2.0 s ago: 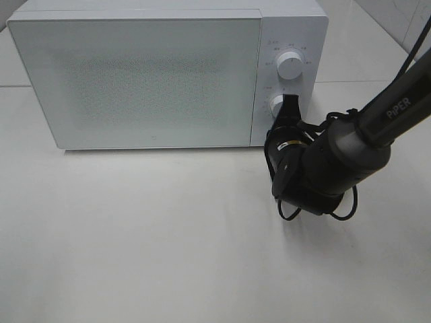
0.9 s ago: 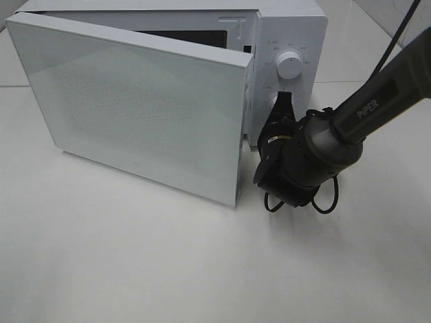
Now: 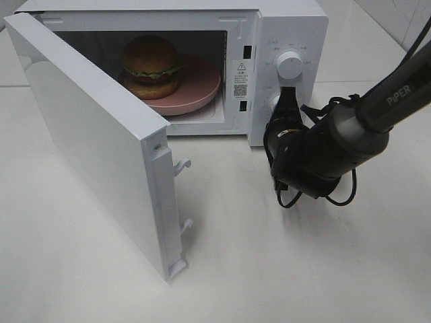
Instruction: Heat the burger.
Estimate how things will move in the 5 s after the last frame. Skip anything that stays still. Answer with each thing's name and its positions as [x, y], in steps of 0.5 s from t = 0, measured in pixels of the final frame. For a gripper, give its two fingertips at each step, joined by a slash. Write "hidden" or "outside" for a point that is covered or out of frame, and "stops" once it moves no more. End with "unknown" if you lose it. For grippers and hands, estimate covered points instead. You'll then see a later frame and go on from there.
right gripper: [277, 131]/[276, 135] [278, 133]/[278, 138] [284, 148]/[285, 152] [285, 168]/[288, 173] [274, 183]/[278, 188] [271, 220]/[277, 223] [288, 238]/[294, 240] [315, 211]/[319, 217] [310, 198]/[315, 203] [312, 178]/[317, 184] [283, 161]/[303, 168]

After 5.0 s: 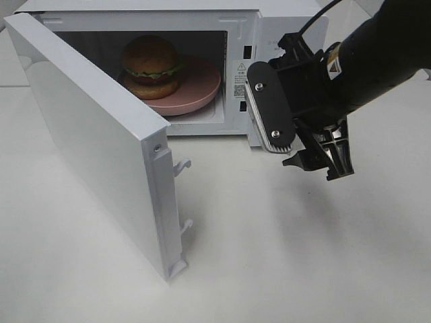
pink plate: [169, 85] [169, 85] [169, 85] [169, 85] [169, 85] [169, 85] [169, 85] [169, 85] [169, 86] [168, 86] [161, 94]
burger with lettuce and tomato: [151, 67] [151, 67] [151, 67] [151, 67] [151, 67] [151, 67] [151, 67] [151, 67] [151, 68] [150, 69] [142, 77]
right gripper: [283, 161]/[303, 168] [250, 145]/[269, 149] [225, 133]/[240, 137] [204, 123]/[216, 131] [187, 113]/[195, 129] [178, 104]/[185, 127] [177, 102]/[182, 123] [177, 102]/[180, 118] [176, 103]/[179, 116] [176, 104]/[178, 116] [170, 113]/[172, 124]

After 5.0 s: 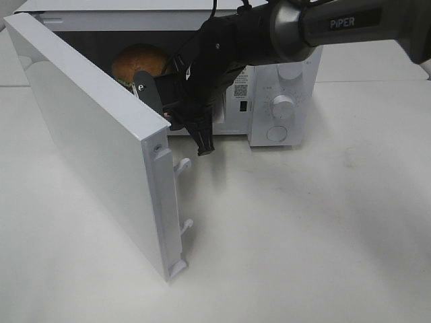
pink plate: [161, 94] [155, 96] [162, 96] [177, 113] [195, 130] [219, 144] [242, 157] [276, 167] [318, 175] [360, 183] [411, 168]
burger with lettuce and tomato: [142, 77] [136, 78] [143, 79] [155, 97] [172, 113] [197, 125] [219, 136] [253, 142] [295, 146] [338, 150] [394, 134]
right gripper: [170, 113]/[172, 124] [169, 114]/[171, 125] [184, 112]/[185, 122] [206, 129]/[207, 138] [231, 145]/[232, 155] [260, 162]/[260, 172] [287, 184]/[285, 194] [322, 200]/[320, 211] [366, 209]/[363, 220] [409, 219]/[407, 229] outside

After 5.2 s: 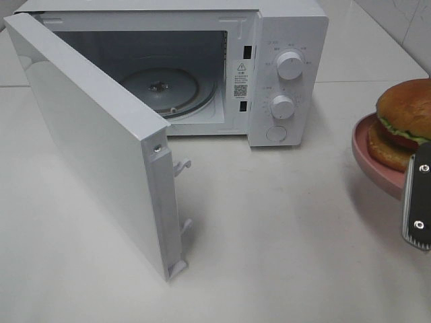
pink plate: [430, 161] [430, 147] hidden hidden [430, 227] stops
burger with lettuce and tomato: [417, 128] [430, 117] hidden hidden hidden hidden hidden hidden hidden hidden hidden
right gripper: outside outside outside outside [425, 234]/[418, 250] [419, 235]/[401, 253] [418, 231]/[404, 254] [422, 227]/[415, 254] outside outside outside

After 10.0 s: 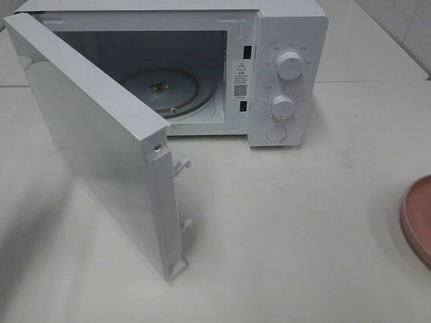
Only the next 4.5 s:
white microwave door: [96, 140] [114, 126] [132, 111] [138, 101] [141, 92] [142, 86] stops
left gripper: outside outside [105, 92]/[110, 96] [136, 82]/[142, 85] [175, 69]/[181, 71] [204, 63]/[210, 64] [203, 72]/[209, 74] [190, 129]/[196, 131] [162, 212]/[168, 215] [84, 220]/[91, 222]

